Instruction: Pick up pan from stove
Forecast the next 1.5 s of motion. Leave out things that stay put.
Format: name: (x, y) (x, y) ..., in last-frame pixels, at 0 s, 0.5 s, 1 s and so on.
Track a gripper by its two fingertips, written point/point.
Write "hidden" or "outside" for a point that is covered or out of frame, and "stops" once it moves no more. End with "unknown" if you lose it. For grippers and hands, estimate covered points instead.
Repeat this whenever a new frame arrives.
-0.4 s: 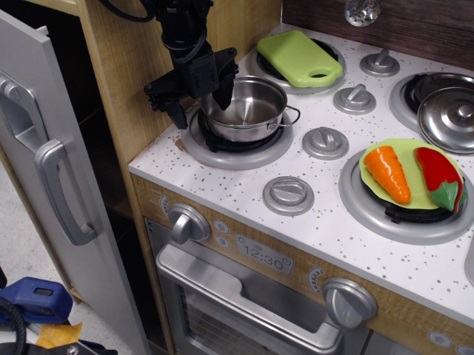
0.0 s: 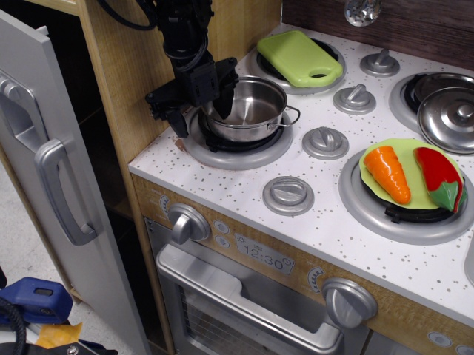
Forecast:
black robot gripper: (184, 138)/(224, 119) (192, 137)/(223, 122) (205, 134)/(219, 124) (201, 124)/(210, 116)

